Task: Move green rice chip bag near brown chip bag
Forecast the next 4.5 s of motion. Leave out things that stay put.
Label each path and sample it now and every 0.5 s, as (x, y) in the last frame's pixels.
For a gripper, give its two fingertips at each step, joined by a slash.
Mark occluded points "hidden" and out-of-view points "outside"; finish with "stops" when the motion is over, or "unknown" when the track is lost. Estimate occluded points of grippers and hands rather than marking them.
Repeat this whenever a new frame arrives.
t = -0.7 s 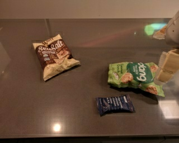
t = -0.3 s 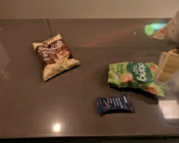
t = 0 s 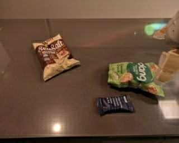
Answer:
green rice chip bag: (135, 77) (135, 77) (135, 77) (135, 77) (135, 77) (135, 78) (132, 72) (126, 62) (117, 52) (107, 46)
robot gripper: (158, 83)/(154, 37) (154, 86)/(151, 43) (149, 89)/(148, 49) (144, 90)/(144, 55) (140, 87)/(141, 60) (138, 84)/(138, 64) (135, 76)/(136, 60) (130, 64)/(131, 52) (120, 54)/(121, 43) (110, 48)/(111, 38)

